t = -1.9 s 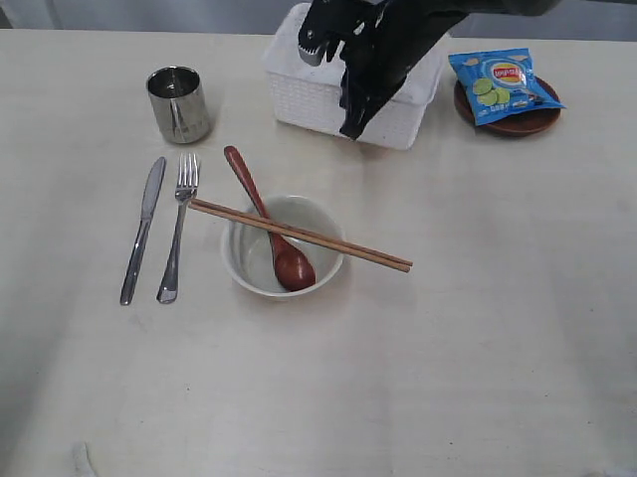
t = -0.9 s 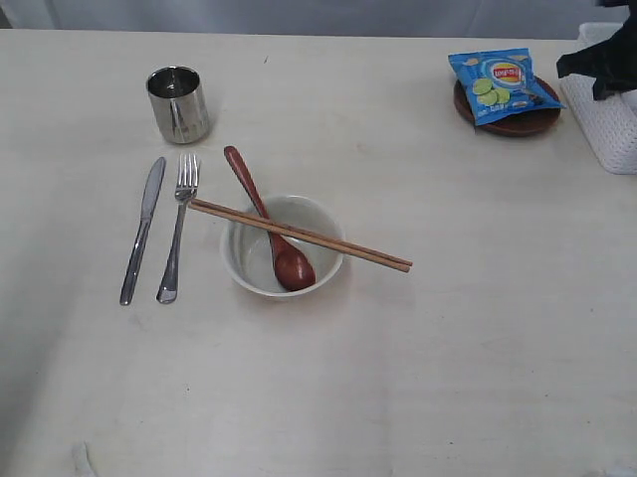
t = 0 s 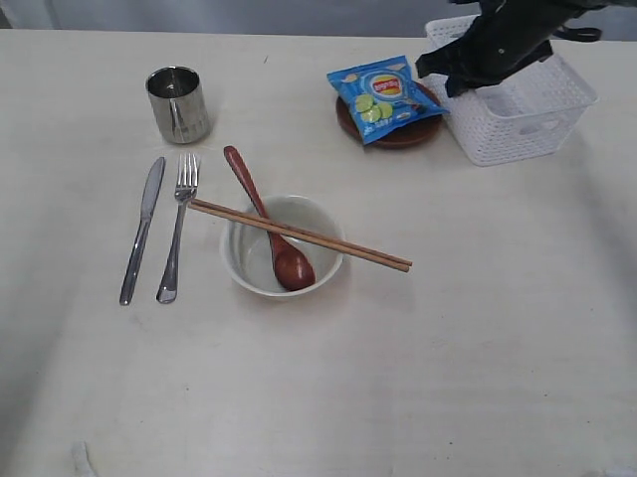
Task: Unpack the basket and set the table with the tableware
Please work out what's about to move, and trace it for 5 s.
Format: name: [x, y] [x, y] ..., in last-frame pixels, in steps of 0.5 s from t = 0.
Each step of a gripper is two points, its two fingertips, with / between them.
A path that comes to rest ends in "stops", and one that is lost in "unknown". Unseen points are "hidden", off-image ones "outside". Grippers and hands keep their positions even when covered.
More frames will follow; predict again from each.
white plastic basket: [510, 94] [491, 101] [472, 108] [454, 114] [446, 123] [440, 129] [443, 129] stops
blue chips bag: [383, 98] [351, 104] [319, 110] [287, 116] stops
brown round plate: [389, 113] [359, 119] [328, 125] [298, 130] stops
robot's right gripper: [442, 100]/[443, 100] [371, 109]/[372, 109] [352, 107]/[354, 108] [393, 99]/[395, 99] [384, 109]/[386, 110] [373, 117]/[375, 118] [377, 119]/[379, 120] [366, 117]/[389, 121] outside outside outside

